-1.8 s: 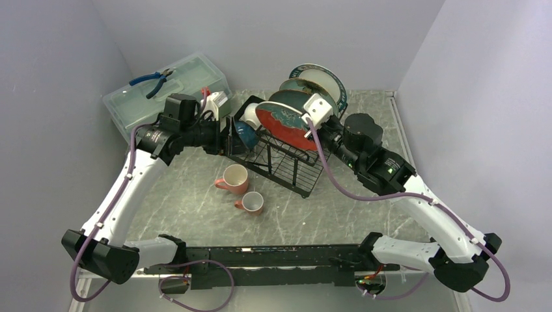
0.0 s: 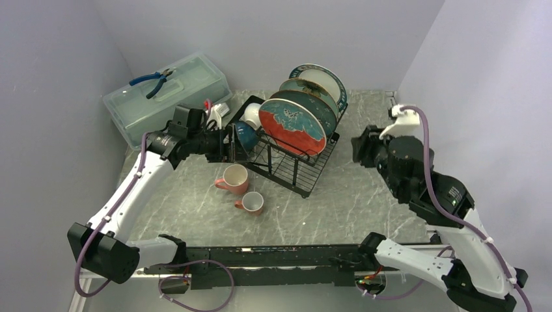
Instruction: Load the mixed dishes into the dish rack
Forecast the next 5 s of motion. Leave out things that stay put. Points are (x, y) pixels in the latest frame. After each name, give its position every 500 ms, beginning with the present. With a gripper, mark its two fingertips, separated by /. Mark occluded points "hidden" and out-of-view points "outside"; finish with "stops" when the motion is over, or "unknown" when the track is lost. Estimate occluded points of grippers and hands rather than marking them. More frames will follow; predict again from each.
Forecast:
black wire dish rack: (285, 147) (285, 147) (285, 147) (285, 147) (285, 145) (287, 143) (289, 142) (292, 142) (295, 144) (297, 146) (299, 148)
light green floral plate: (309, 101) (309, 101) (309, 101) (309, 101) (310, 100) (311, 99) (313, 99) (316, 100) (317, 105) (316, 110) (315, 114)
white plate with patterned rim: (318, 88) (318, 88) (318, 88) (318, 88) (320, 88) (322, 87) (325, 88) (328, 89) (332, 94) (333, 101) (335, 107)
blue bowl: (243, 135) (243, 135) (243, 135) (243, 135) (245, 133) (246, 130) (248, 128) (251, 126) (255, 125) (259, 123) (264, 120)
small white bowl: (254, 116) (254, 116) (254, 116) (254, 116) (256, 113) (259, 111) (262, 109) (266, 109) (269, 109) hidden hidden
robot's left gripper: (234, 160)/(250, 159) (218, 159)/(234, 154) (219, 159)/(227, 155) (222, 159)/(227, 157) (224, 157)/(227, 156) (227, 153)/(229, 152) (228, 150)/(231, 149) (232, 149)/(234, 148) (234, 147)/(237, 146) (234, 147)/(239, 144) (242, 142)/(248, 139)
robot's right gripper: (352, 138)/(366, 138) (340, 177)/(353, 178) (340, 177)/(346, 178) (335, 162)/(340, 164) (336, 151)/(342, 155) (339, 144)/(345, 148) (338, 138)/(344, 142) (341, 145)/(341, 145) (342, 156)/(343, 156) (338, 169)/(339, 169) (339, 171)/(340, 171)

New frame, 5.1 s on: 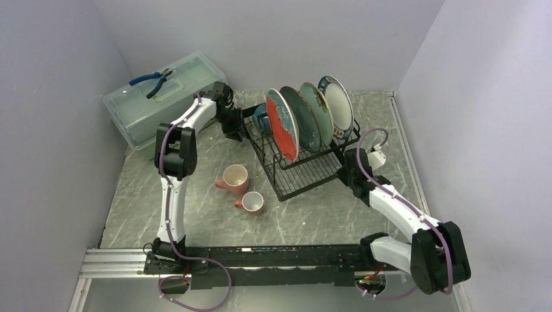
large pink mug: (234, 179) (234, 179) (234, 179) (234, 179) (234, 179) (234, 178) (234, 171) (233, 162) (240, 156) (245, 145) (237, 129)
robot's left gripper: (243, 141)/(249, 138) (240, 141)/(250, 139) (228, 130)/(241, 128) (214, 157)/(229, 155) (219, 172)/(232, 171) (226, 176)/(231, 176) (224, 175)/(224, 175) (222, 161)/(222, 161) (232, 157)/(232, 157) (239, 146)/(239, 146) (233, 127)/(233, 127)
robot's right gripper: (340, 171)/(340, 171) (332, 168)/(336, 172) (333, 157)/(344, 163) (332, 163)/(343, 167) (328, 169)/(339, 173) (328, 173)/(339, 176) (326, 174)/(337, 176) (317, 173)/(327, 172) (312, 180)/(318, 170) (302, 174)/(304, 158) (272, 154)/(275, 132)

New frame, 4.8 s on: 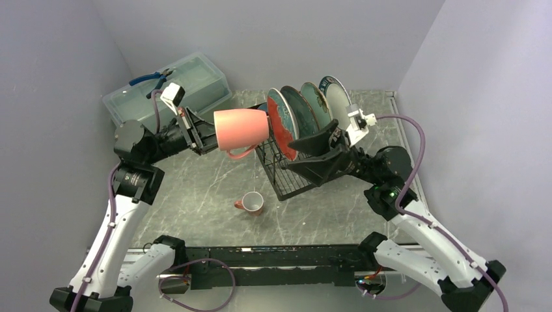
large pink mug: (241, 131) (229, 124) (224, 125) (221, 127) (223, 130) (233, 137) (280, 148) (326, 174) (335, 182) (333, 177) (330, 171)
robot's left gripper: (236, 132)/(236, 132) (230, 125)/(230, 125) (227, 124)/(227, 124) (226, 126)/(226, 126) (226, 128)/(226, 128) (233, 133)/(226, 131) (236, 145)/(231, 142) (239, 152)/(240, 149) (238, 155)/(242, 154) stops
robot's right gripper: (287, 163)/(288, 144) (250, 142)/(253, 116) (231, 147)/(230, 114) (219, 144)/(220, 109) (215, 138)/(216, 109) (221, 146)/(223, 117) (274, 151)/(283, 121) (322, 177)/(339, 161) (315, 190)/(336, 181) (321, 170)/(343, 168) (317, 160)/(337, 162)

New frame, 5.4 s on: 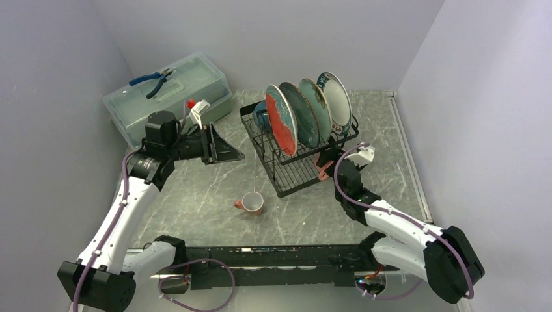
white plate with patterned rim: (335, 103) (335, 103) (335, 103) (335, 103) (334, 103) (335, 105) (339, 112) stops
robot's left gripper: (241, 156)/(244, 155) (241, 158)/(244, 157) (241, 161)/(244, 160) (242, 162)/(244, 161) (241, 165)/(244, 163) (241, 166)/(244, 164) (237, 171)/(242, 169) (236, 183)/(243, 179) (240, 197)/(249, 196) (245, 198)/(250, 198) (245, 201)/(245, 201)
robot's right gripper: (324, 151)/(341, 160) (325, 150)/(340, 161) (322, 148)/(338, 159) (321, 148)/(337, 159) (319, 146)/(338, 160) (317, 149)/(339, 160) (320, 170)/(344, 173) (317, 168)/(341, 167) (304, 193)/(324, 186) (293, 213)/(309, 202) (291, 216)/(306, 205)

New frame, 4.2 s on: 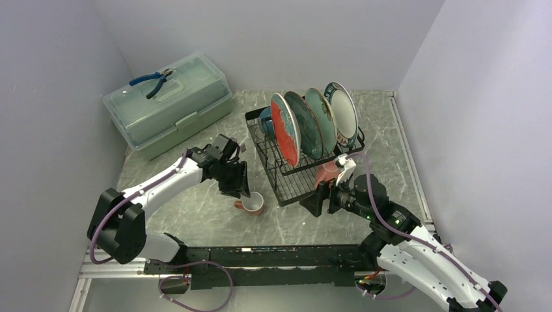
small salmon patterned mug: (251, 203) (255, 200) (258, 197) (261, 193) (261, 180) (252, 170) (241, 161) (236, 162) (236, 164) (247, 166) (270, 174)
robot's left gripper: (240, 196)/(249, 196) (247, 199)/(247, 199) (249, 200)/(249, 200) (253, 194)/(253, 194) (254, 182)/(254, 182) (249, 170)/(249, 170) (241, 161)/(241, 161) (238, 161)/(238, 161) (240, 161)/(236, 161) (243, 163)/(235, 162) (246, 175)/(240, 174)
robot's right gripper: (300, 201)/(317, 192) (292, 214)/(308, 204) (290, 216)/(304, 204) (288, 216)/(299, 199) (274, 202)/(283, 182) (258, 187)/(265, 163) (242, 177)/(249, 148) (230, 164)/(235, 143) (231, 166)/(235, 144) (238, 168)/(242, 146) (268, 171)/(274, 151)

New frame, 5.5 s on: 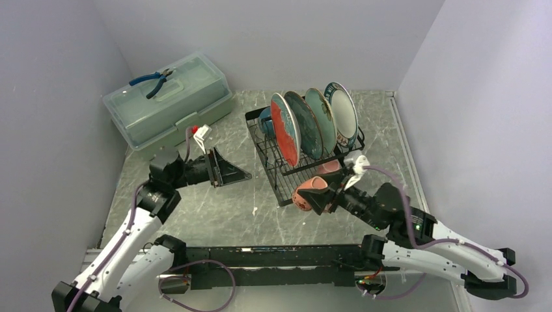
small salmon patterned mug: (310, 194) (300, 198) (299, 189) (301, 178) (295, 175) (298, 177) (296, 172) (295, 171) (294, 174) stops
robot's left gripper: (248, 176)/(251, 175) (239, 179)/(247, 180) (239, 181)/(246, 183) (240, 181)/(247, 183) (240, 182)/(247, 184) (240, 183)/(246, 186) (239, 185)/(246, 188) stops
robot's right gripper: (298, 189)/(310, 177) (287, 195)/(300, 186) (289, 182)/(303, 175) (289, 168)/(304, 162) (285, 164)/(299, 159) (288, 171)/(302, 166) (285, 163)/(299, 159) (284, 160)/(298, 157) (285, 167)/(299, 165) (284, 166)/(298, 164) (279, 166)/(302, 163)

